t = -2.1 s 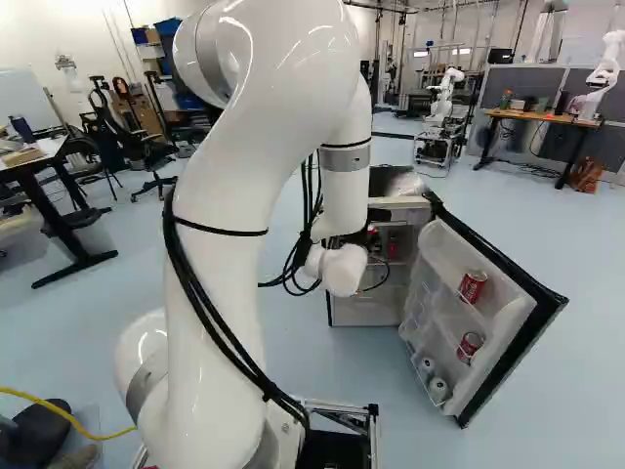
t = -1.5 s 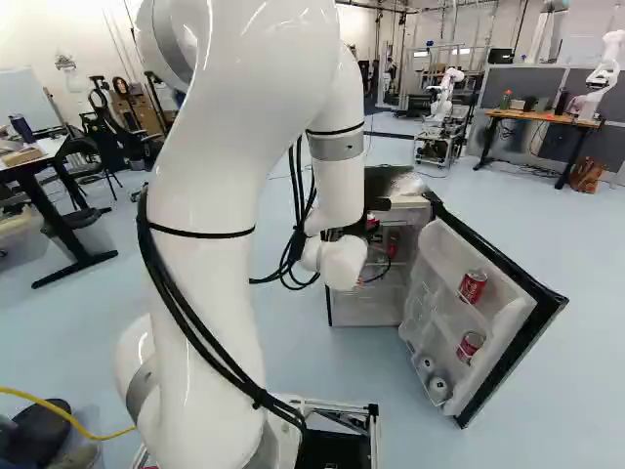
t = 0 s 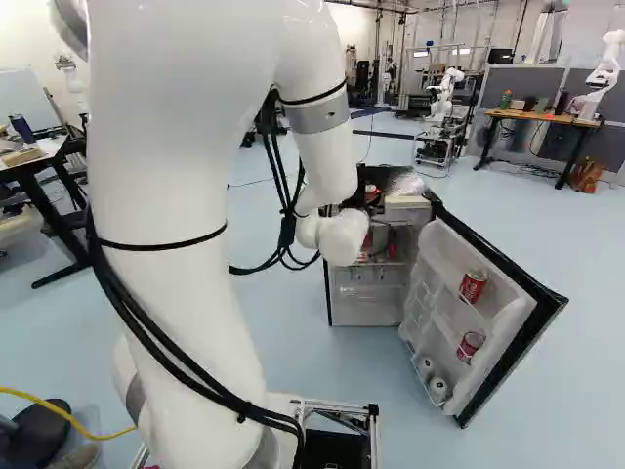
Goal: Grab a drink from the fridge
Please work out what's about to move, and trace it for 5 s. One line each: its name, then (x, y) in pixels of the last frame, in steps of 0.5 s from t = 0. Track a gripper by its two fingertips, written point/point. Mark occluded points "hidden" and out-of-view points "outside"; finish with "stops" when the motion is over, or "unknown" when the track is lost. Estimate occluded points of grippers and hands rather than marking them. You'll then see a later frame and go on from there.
red soda can: (370, 197) (370, 192) (370, 187) (370, 183) (369, 181) (367, 182) (366, 183) (366, 184) (366, 184) hidden hidden
robot gripper: (361, 197)/(380, 197) (361, 192)/(380, 192) (361, 186)/(380, 186) (361, 182)/(380, 182) (360, 180)/(379, 180) (359, 181)/(377, 181) (358, 182)/(377, 182) (352, 182)/(383, 182) (348, 179)/(391, 179) (357, 171)/(404, 174) (372, 162)/(422, 168)

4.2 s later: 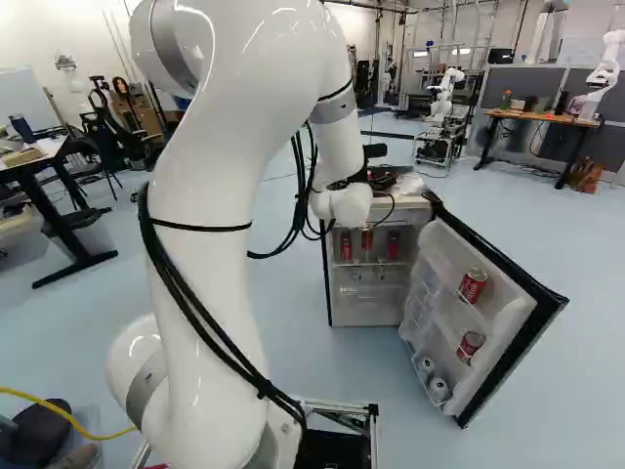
robot gripper: (349, 177)/(393, 178) (363, 168)/(411, 172) (382, 161)/(432, 168) (405, 157)/(457, 168) (429, 153)/(481, 168) (450, 155)/(505, 178) (469, 159)/(529, 190) (487, 166)/(548, 202) (493, 183)/(547, 218) (496, 200)/(542, 236) (490, 217)/(531, 255)

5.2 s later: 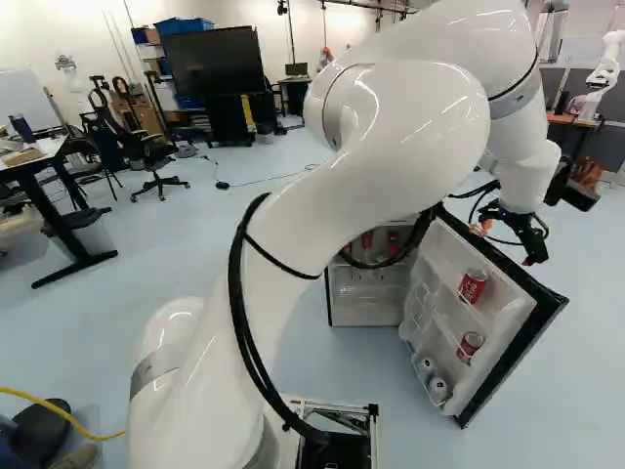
black mini fridge door: (472, 311) (472, 311) (472, 311) (472, 311) (471, 311) (465, 313) (452, 316) (436, 316) (421, 314) (407, 312) (395, 308)
robot gripper: (486, 224)/(526, 263) (484, 229)/(524, 269) (485, 231)/(525, 272) (487, 234)/(528, 277) (486, 236)/(528, 280) (482, 239)/(523, 285) (474, 243)/(513, 290) (464, 247)/(501, 294) (452, 250)/(489, 299) (439, 254)/(475, 304) (423, 258)/(457, 308)

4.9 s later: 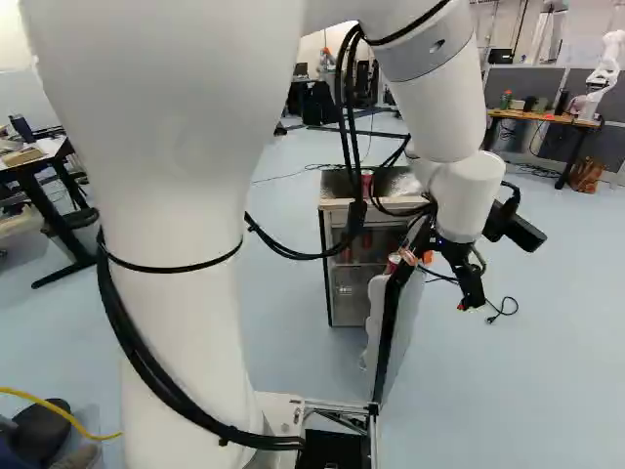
black mini fridge door: (396, 309) (391, 303) (387, 297) (387, 292) (386, 288) (386, 284) stops
robot gripper: (427, 257)/(461, 308) (408, 260)/(441, 310) (388, 261)/(421, 310) (368, 262)/(401, 309) (349, 260)/(382, 304) (331, 257)/(366, 296) (326, 248)/(363, 282) (321, 241)/(360, 270) (316, 240)/(355, 269) (306, 249)/(347, 278) (316, 253)/(355, 286)

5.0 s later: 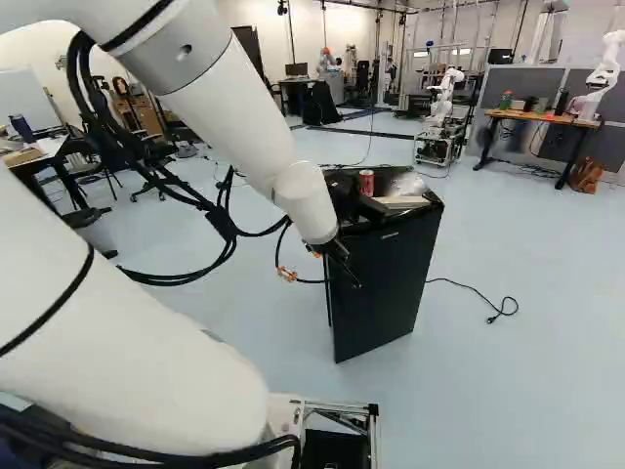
black mini fridge door: (384, 280) (384, 280) (384, 280) (384, 280) (384, 279) (383, 278) (382, 276) (381, 273) (380, 269) stops
robot gripper: (316, 253)/(355, 286) (322, 252)/(361, 284) (327, 250)/(366, 282) (332, 255)/(369, 287) (339, 257)/(375, 287) (344, 254)/(379, 282) (347, 250)/(382, 275) (344, 242)/(379, 264) (339, 234)/(372, 254) (337, 227)/(369, 245) (336, 224)/(369, 242)

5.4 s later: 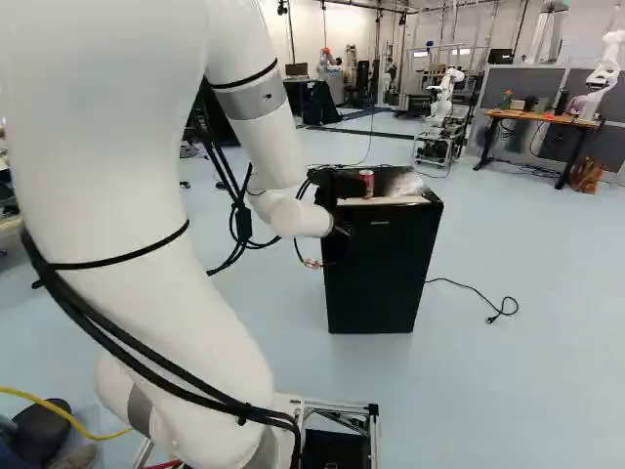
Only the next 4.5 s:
red soda can: (366, 184) (366, 184) (366, 184) (366, 184) (366, 184) (366, 184) (365, 180) (365, 171) (365, 162) (364, 161)
robot gripper: (336, 224)/(370, 241) (338, 211)/(372, 226) (345, 190)/(375, 201) (348, 181)/(376, 192) (353, 179)/(381, 189) (357, 180)/(380, 187) (357, 177)/(376, 182) (357, 168)/(375, 174) (356, 159)/(375, 165) (355, 158)/(374, 164)

